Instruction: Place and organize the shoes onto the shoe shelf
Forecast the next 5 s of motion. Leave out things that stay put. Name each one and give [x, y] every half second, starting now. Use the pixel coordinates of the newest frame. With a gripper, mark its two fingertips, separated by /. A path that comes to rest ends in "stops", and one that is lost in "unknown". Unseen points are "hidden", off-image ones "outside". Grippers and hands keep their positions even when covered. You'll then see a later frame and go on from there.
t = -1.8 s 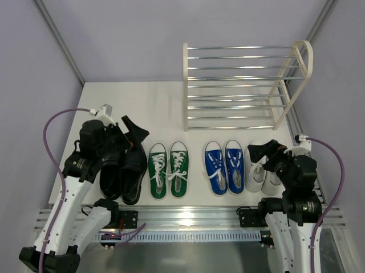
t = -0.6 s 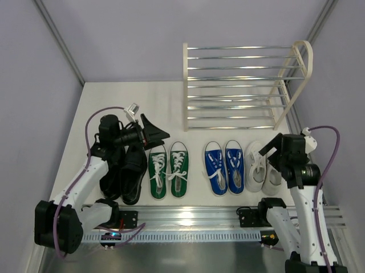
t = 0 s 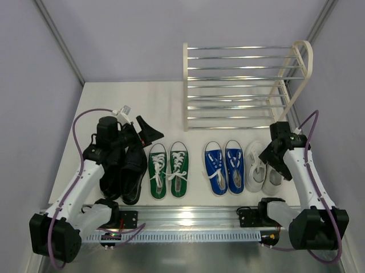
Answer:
left white sneaker: [255, 167] [255, 167] [253, 164] [250, 157] [249, 144] [239, 135] [238, 121] [240, 116] [242, 112] [244, 109] [243, 108]
right white sneaker: [273, 170] [273, 170] [270, 169] [267, 162] [267, 149] [257, 136] [257, 120] [259, 114] [261, 110] [262, 107] [262, 107]
cream shoe rack with chrome bars: [244, 86] [244, 86] [244, 86] [244, 86] [244, 86] [244, 86] [244, 86] [244, 85] [244, 82] [242, 80] [241, 79]
robot's left gripper: [152, 142]/[163, 135] [151, 146]/[163, 139] [150, 147]/[163, 140] [150, 147]/[163, 140] [148, 147]/[162, 140] [148, 146]/[161, 139] [146, 145]/[160, 138] stops
robot's right gripper: [267, 165]/[284, 179] [258, 173]/[266, 179] [259, 176]/[261, 177] [262, 158]/[263, 159] [260, 147]/[261, 148] [250, 138]/[251, 138] [249, 122]/[250, 122] [248, 117]/[249, 117] [256, 112]/[257, 112] [255, 111]/[256, 111] [252, 102]/[263, 103]

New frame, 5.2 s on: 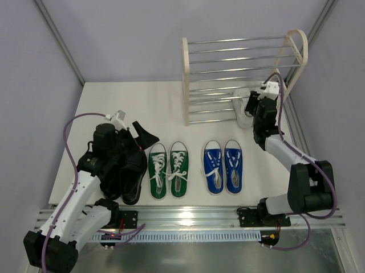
left blue sneaker: [213, 167] [213, 167] [213, 167] [213, 167] [213, 167] [213, 167] [214, 167] [211, 154] [208, 130] [204, 111] [201, 105]
right blue sneaker: [233, 167] [233, 167] [233, 167] [233, 167] [233, 167] [233, 167] [233, 167] [229, 151] [227, 127] [221, 110] [218, 104]
robot's right gripper: [252, 99]/[264, 101] [225, 142]/[239, 143] [217, 169]/[232, 170] [217, 173]/[228, 175] [219, 171]/[236, 172] [215, 177]/[231, 178] [224, 179]/[225, 179] [223, 165]/[224, 165] [219, 140]/[220, 139] [213, 118]/[213, 118] [210, 116]/[211, 116]

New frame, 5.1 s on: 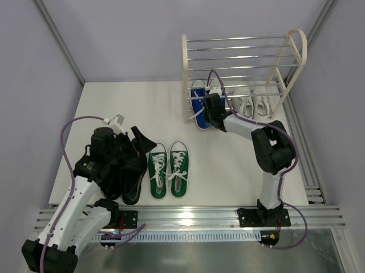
right white sneaker: [262, 105] [261, 106] [260, 109] stops
left blue sneaker: [200, 105] [200, 108] [199, 115] [197, 120] stops
right blue sneaker: [217, 104] [217, 105] [216, 111] [214, 115] stops
left green sneaker: [157, 171] [157, 171] [157, 171] [157, 171] [157, 171] [157, 171] [157, 171] [158, 171] [172, 176] [203, 168] [239, 136]
right green sneaker: [179, 169] [179, 169] [179, 169] [179, 169] [179, 169] [179, 169] [179, 169] [179, 169] [191, 173] [224, 165] [263, 136]
cream shoe rack with chrome bars: [241, 77] [240, 78] [237, 82] stops
robot's left gripper: [141, 150]/[156, 144] [141, 149]/[156, 143] [141, 149]/[156, 143] [141, 149]/[156, 143] [140, 149]/[155, 143] [137, 149]/[152, 142] [134, 151]/[150, 144] [133, 151]/[149, 146] [133, 152]/[149, 146] [135, 151]/[151, 145] [137, 149]/[152, 143]
robot's right gripper: [210, 115]/[211, 115] [206, 111]/[216, 111] [207, 121]/[223, 120] [206, 111]/[222, 111] [207, 119]/[224, 119] [176, 171]/[191, 166] [161, 181]/[179, 178] [162, 182]/[174, 181] [177, 183]/[177, 183] [220, 178]/[221, 178] [256, 145]/[257, 145]

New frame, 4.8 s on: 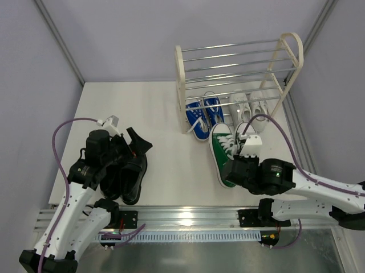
left green sneaker: [224, 155] [255, 116] [237, 118] [246, 97] [247, 86] [247, 79] stops
right green sneaker: [246, 154] [280, 117] [258, 115] [266, 96] [265, 84] [266, 77] stops
robot's left gripper: [136, 150]/[151, 144] [138, 148]/[153, 142] [137, 146]/[152, 141] [135, 143]/[151, 138] [135, 142]/[150, 138] [134, 142]/[150, 138] [134, 142]/[150, 138] [134, 142]/[149, 138] [123, 143]/[142, 135] [112, 153]/[135, 148] [108, 175]/[130, 169]
robot's right gripper: [238, 165]/[239, 165] [263, 128]/[264, 128] [254, 127]/[254, 127] [260, 105]/[260, 105] [259, 90]/[259, 90] [261, 83]/[261, 83] [258, 82]/[260, 82] [257, 74]/[269, 75] [239, 100]/[257, 101] [214, 144]/[232, 141] [212, 161]/[228, 157]

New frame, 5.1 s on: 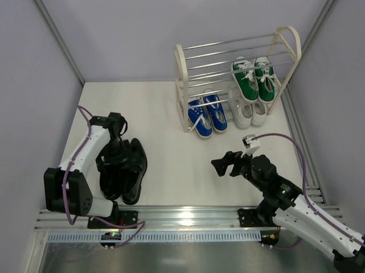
left black loafer: [112, 169] [112, 170] [111, 176] [142, 169] [167, 165] [179, 167] [176, 168] [176, 168] [176, 169] [176, 169] [179, 169]
right black loafer: [133, 172] [133, 172] [135, 173] [167, 170] [189, 173] [201, 177] [201, 178] [203, 180] [203, 181] [203, 181] [200, 178]
robot's left gripper: [108, 175]/[129, 169] [112, 190]/[134, 182] [127, 190]/[128, 189] [154, 181]/[155, 181] [180, 191]/[180, 191] [180, 191]/[190, 194] [172, 190]/[187, 196] [172, 191]/[185, 196] [170, 180]/[184, 187] [177, 181]/[187, 187] [184, 185]/[185, 186]
robot's right gripper: [212, 161]/[228, 158] [213, 166]/[229, 163] [213, 168]/[228, 165] [220, 158]/[237, 156] [233, 153]/[252, 154] [235, 150]/[255, 151] [235, 150]/[255, 151] [235, 150]/[255, 151] [235, 151]/[255, 152] stops

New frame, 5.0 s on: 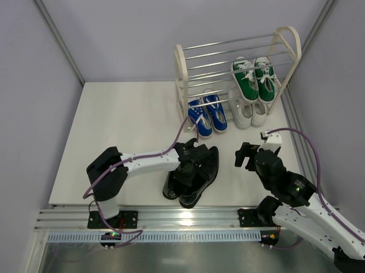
left white sneaker: [240, 108] [240, 108] [240, 108] [240, 108] [240, 106] [239, 106] [235, 105] [226, 107] [221, 107] stops
right white sneaker: [258, 106] [258, 106] [258, 106] [258, 106] [258, 105] [257, 105] [253, 106] [244, 108] [239, 109] stops
left blue sneaker: [200, 117] [200, 117] [200, 117] [200, 117] hidden hidden hidden [179, 107] stops
right blue sneaker: [215, 110] [215, 110] [215, 110] [215, 110] hidden hidden [210, 105] [201, 105] [196, 105] stops
left green sneaker: [245, 80] [245, 80] [245, 80] [245, 80] [245, 78] [244, 78] [240, 78] [230, 79] [225, 80] stops
right green sneaker: [265, 80] [265, 80] [265, 80] [265, 80] [265, 79] [264, 78] [260, 79] [250, 81] [245, 82] stops
left black loafer: [179, 169] [181, 169] [177, 162] [199, 134] [201, 114] [196, 102] [189, 92] [177, 88] [172, 85] [177, 82] [174, 82]
right black loafer: [200, 177] [201, 179] [200, 169] [222, 139] [225, 117] [219, 105] [212, 95] [200, 90] [195, 86] [199, 83] [195, 83]
cream shoe rack with chrome bars: [235, 80] [235, 80] [235, 80] [235, 80] [235, 77] [234, 76] [230, 75] [219, 76] [213, 76] stops
robot's left gripper: [184, 185]/[184, 185] [184, 185]/[185, 186] [182, 179]/[183, 180] [203, 152]/[204, 152] [209, 131]/[210, 131] [203, 118]/[204, 118] [194, 108]/[195, 108] [179, 105]/[180, 105] [179, 100]/[180, 100] [184, 96]/[185, 96] [181, 96]/[182, 96]
robot's right gripper: [237, 152]/[257, 154] [237, 153]/[257, 154] [240, 153]/[260, 155] [246, 150]/[267, 153] stops

